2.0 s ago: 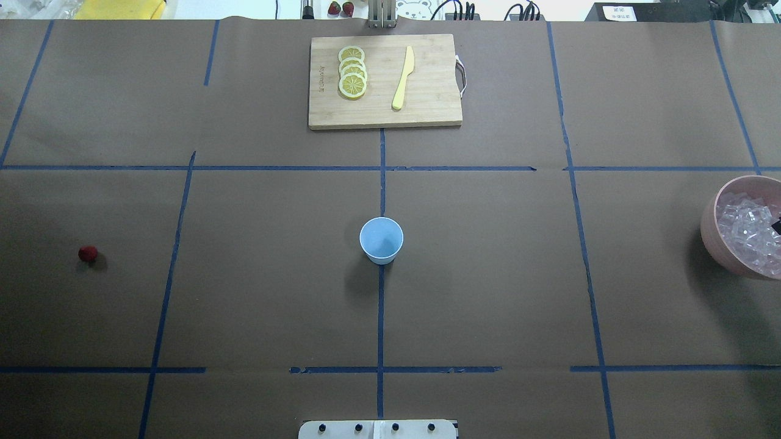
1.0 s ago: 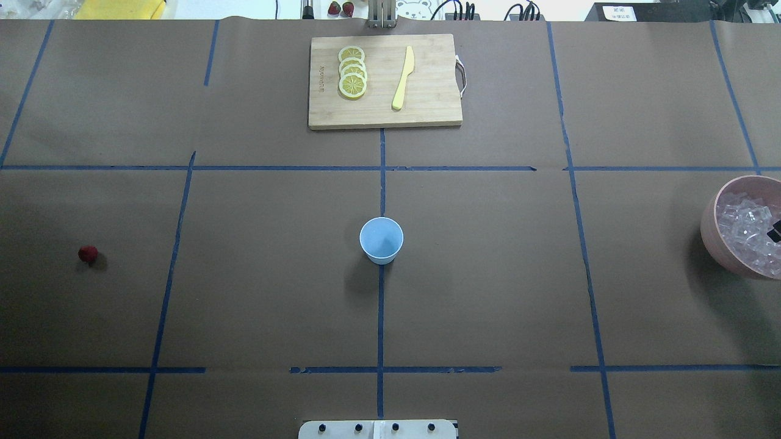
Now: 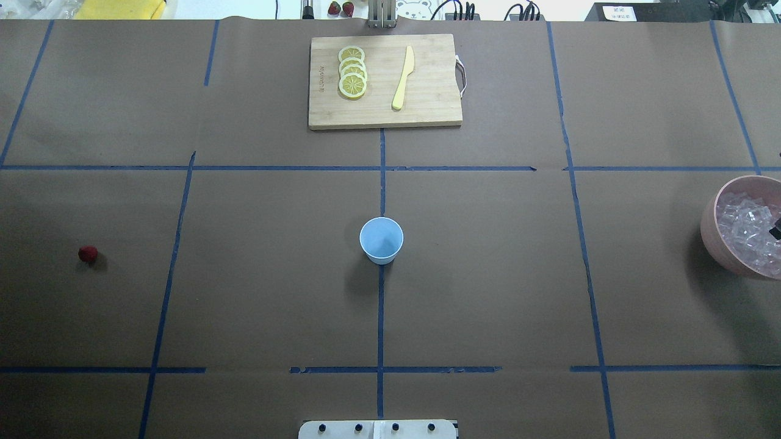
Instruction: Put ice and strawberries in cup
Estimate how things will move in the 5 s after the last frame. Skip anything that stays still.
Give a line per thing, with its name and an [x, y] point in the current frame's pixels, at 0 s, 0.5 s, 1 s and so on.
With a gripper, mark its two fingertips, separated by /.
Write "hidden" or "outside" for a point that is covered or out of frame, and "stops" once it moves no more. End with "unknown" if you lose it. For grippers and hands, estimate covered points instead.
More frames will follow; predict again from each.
clear ice cube: hidden hidden hidden [694, 219] [530, 226] [470, 228] [410, 230] [384, 242] stops
black robot gripper: [774, 235]/[780, 243] outside outside [685, 215]/[701, 217] [521, 222]/[537, 226] [460, 224]/[477, 228] [399, 226]/[416, 230] [370, 235]/[391, 240] [392, 226]/[428, 236] [450, 207]/[506, 223] [570, 200]/[624, 208]

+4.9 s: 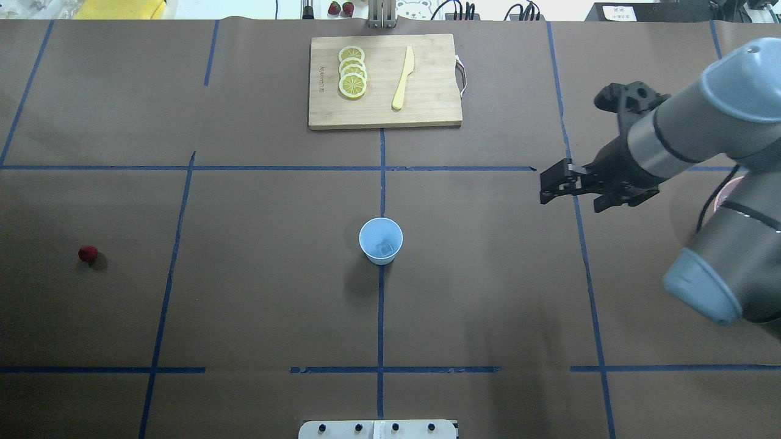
black robot gripper: [542, 201]/[597, 211] [661, 197]/[712, 199] outside outside outside outside outside outside [742, 227]/[780, 233] stops

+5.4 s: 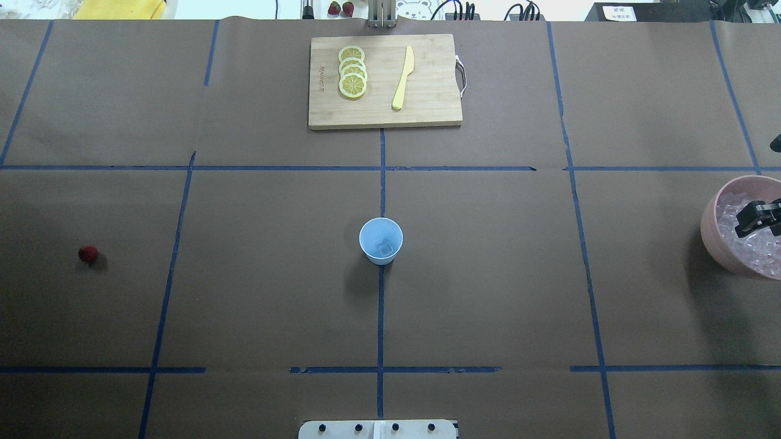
clear ice cube: [755, 239] [755, 239] [755, 239] [757, 238] [722, 237] [624, 235] [541, 233] [440, 229] [376, 232] [376, 241] [376, 245]
black robot gripper: [740, 234]/[776, 234] [742, 235]/[772, 235] [745, 236]/[768, 235] [747, 234]/[767, 235] [713, 232]/[730, 234] [617, 230]/[633, 235] [533, 228]/[549, 235] [432, 225]/[447, 233] [367, 228]/[383, 236] [365, 232]/[386, 241] [365, 229]/[391, 241]

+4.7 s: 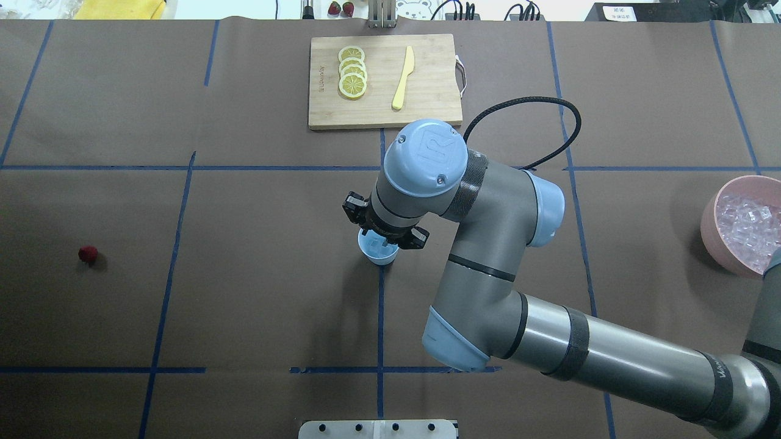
black robot gripper: [364, 232]/[389, 243] [374, 223]/[401, 237] [462, 206]/[493, 219] [623, 198]/[665, 205] [732, 205]/[779, 204] [738, 210]/[780, 213] [745, 214]/[780, 222] [749, 217]/[780, 228] [752, 218]/[780, 227] [757, 219]/[780, 221] [759, 217]/[777, 220]

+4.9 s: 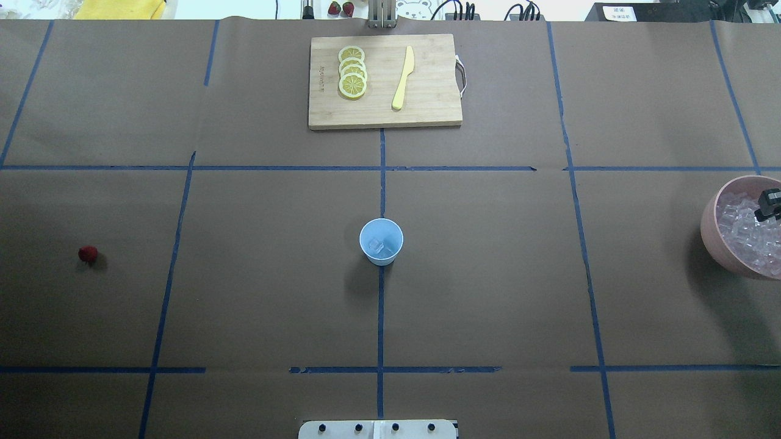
clear ice cube: [765, 224] [762, 216] [750, 204] [604, 200] [455, 228] hidden hidden hidden [382, 249] stops
black robot gripper: [759, 218]/[777, 221] [757, 210]/[774, 215] [747, 197]/[762, 204] [601, 193]/[614, 201] [450, 221]/[464, 231] [399, 228]/[413, 238] [384, 229]/[398, 239] [373, 230]/[388, 240] [373, 223]/[411, 244] [430, 204]/[477, 230] [588, 190]/[644, 210]

